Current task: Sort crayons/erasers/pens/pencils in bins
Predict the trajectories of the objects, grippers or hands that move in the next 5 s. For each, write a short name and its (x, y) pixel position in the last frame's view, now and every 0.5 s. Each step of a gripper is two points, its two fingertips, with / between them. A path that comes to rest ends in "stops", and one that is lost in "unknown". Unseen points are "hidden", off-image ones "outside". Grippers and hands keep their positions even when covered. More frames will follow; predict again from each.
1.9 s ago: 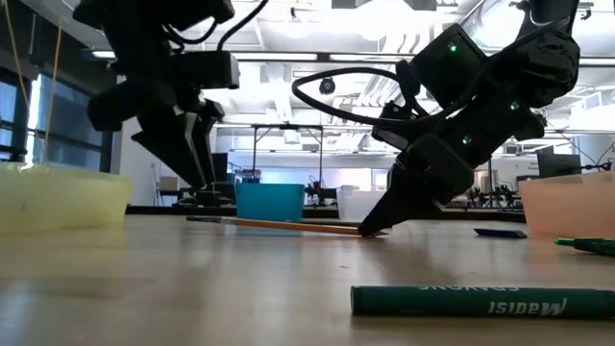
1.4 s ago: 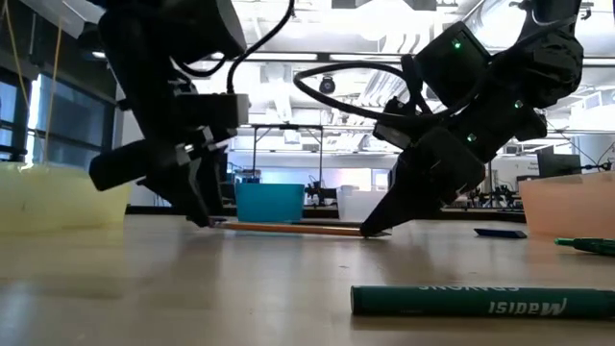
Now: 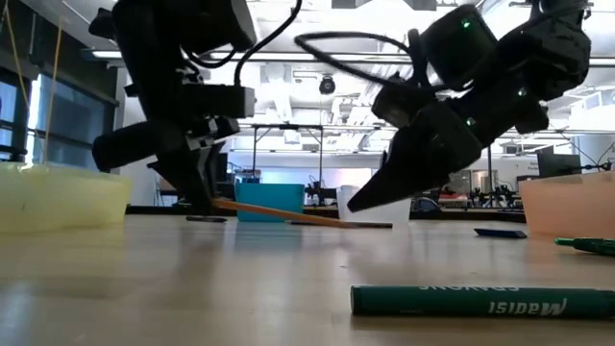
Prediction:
orange pencil: (277, 213) (221, 166) (239, 163) (269, 171) (273, 172) hidden hidden hidden hidden hidden hidden
robot's left gripper: (218, 205)/(217, 206) (195, 176)/(195, 176) (236, 157)/(236, 157) (242, 173)/(242, 173) (248, 171)/(249, 171) (247, 172)/(249, 172) (249, 184)/(251, 183) (247, 184)/(253, 183) (284, 121)/(285, 120) (292, 97)/(292, 97) (270, 94)/(270, 94)
robot's right gripper: (352, 203)/(351, 205) (398, 119)/(394, 123) (416, 104)/(415, 104) (406, 90)/(406, 90) (378, 77)/(378, 77) (377, 78)/(377, 78) (377, 78)/(377, 78) (377, 78)/(377, 78) (380, 85)/(380, 85) (408, 103)/(408, 103) (417, 107)/(417, 107)

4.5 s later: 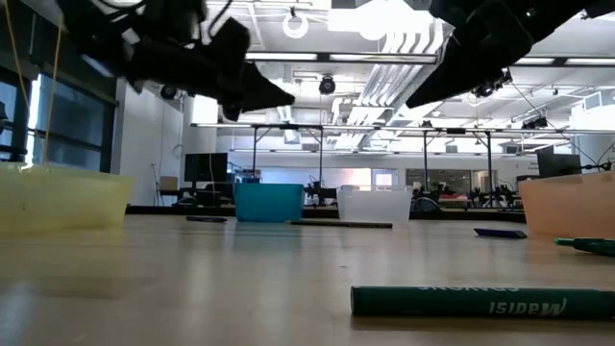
green crayon: (492, 302) (492, 302) (492, 302) (492, 302) (492, 302) (492, 302) (483, 298) (491, 259) (518, 163) (543, 94) (558, 129)
robot's left gripper: (292, 97)/(292, 97) (270, 94)/(270, 94) (269, 88)/(269, 88) (267, 82)/(267, 82) (268, 82)/(268, 82) (268, 84)/(268, 84) (268, 84)/(268, 84) (267, 90)/(267, 90) stops
robot's right gripper: (408, 103)/(408, 103) (417, 107)/(417, 107) (446, 101)/(437, 108) (528, 158)/(492, 165) outside/(549, 238) outside/(542, 271) (573, 301)/(535, 288) (542, 267)/(535, 265) (522, 121)/(518, 122) (593, 80)/(591, 80) outside

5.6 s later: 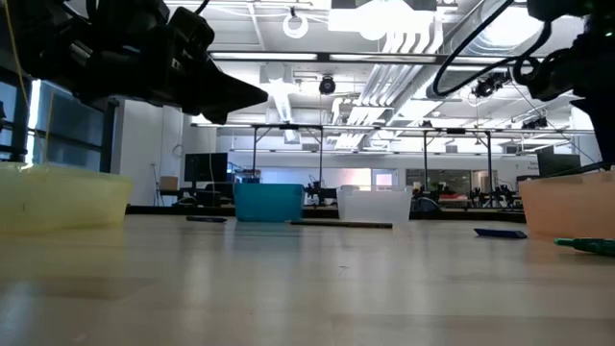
robot's left gripper: (267, 95)/(267, 95) (267, 95)/(267, 95) (268, 98)/(268, 98) (268, 98)/(268, 98) (261, 99)/(261, 99) (222, 110)/(222, 110) (124, 126)/(124, 126) outside outside outside outside
robot's right gripper: (613, 161)/(613, 161) (593, 164)/(596, 164) (586, 151)/(592, 151) (505, 122)/(505, 122) (429, 79)/(429, 79) (434, 87)/(434, 87) (438, 120)/(438, 120) (435, 125)/(435, 125) stops

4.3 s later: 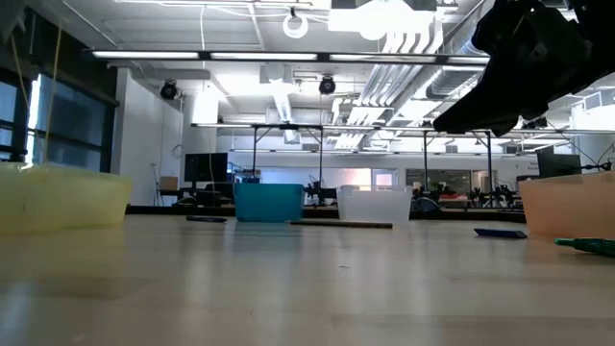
light purple pen: hidden hidden hidden hidden (160, 104) (312, 44) (336, 22) (343, 12) (351, 7) (353, 12) (351, 27)
robot's left gripper: outside outside outside outside (191, 119)/(190, 118) (339, 9)/(339, 8) (345, 1)/outside outside outside outside (354, 10)/outside
robot's right gripper: (435, 124)/(435, 124) (435, 124)/(435, 124) (435, 124)/(435, 124) (433, 117)/(433, 117) (427, 105)/(427, 105) (398, 55)/(398, 55) outside outside outside outside outside

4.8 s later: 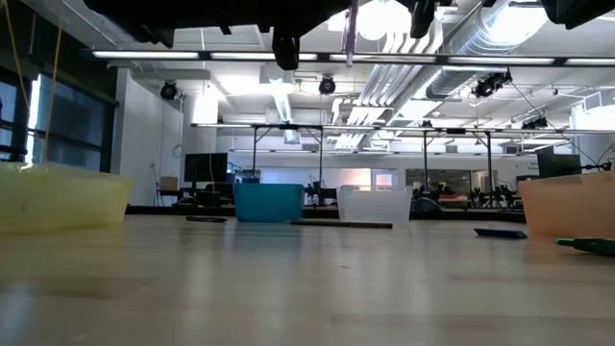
light purple pen: (353, 17) (349, 42) (345, 67) (370, 133) (369, 180) hidden hidden hidden hidden hidden hidden
robot's left gripper: outside (328, 16)/outside (263, 28)/(260, 18) (252, 22)/(250, 12) (252, 21)/(250, 11) (252, 21)/(250, 12) (252, 20)/(250, 11) (252, 13)/(249, 2) (252, 15)/(250, 5) stops
robot's right gripper: outside outside (335, 43)/(336, 43) (365, 118)/(366, 118) (357, 170)/(358, 170) (353, 175)/(359, 175) (352, 150)/(353, 150) (375, 147)/(375, 147) (380, 189)/(381, 188) (377, 225)/(378, 222) (378, 227)/(378, 227)

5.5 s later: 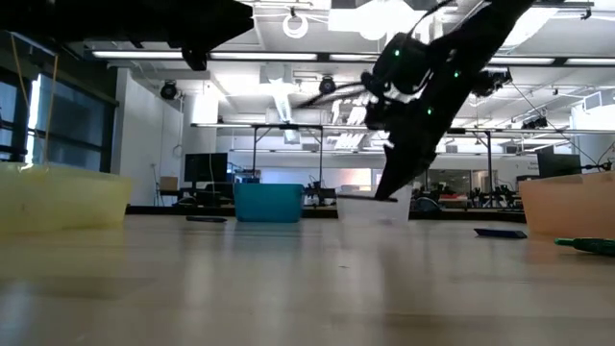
black pencil: (349, 196) (317, 133) (289, 146) (274, 174) hidden hidden hidden hidden hidden hidden hidden
robot's left gripper: (253, 22)/(252, 13) (252, 15)/(251, 6) (251, 12)/(250, 3) (251, 12)/(250, 3) (251, 12)/(250, 3) (251, 12)/(250, 3) (251, 14)/(250, 5) (251, 19)/(250, 11) (251, 31)/(250, 24) (243, 76)/(243, 76) (215, 164)/(215, 164)
robot's right gripper: (380, 198)/(380, 198) (349, 141)/(349, 142) (301, 140)/(302, 140) (290, 179)/(290, 179) (291, 187)/(292, 187) (287, 186)/(295, 188) (287, 150)/(290, 151) (285, 147)/(285, 147) (337, 111)/(337, 111) (383, 89)/(383, 89) (387, 88)/(387, 88)

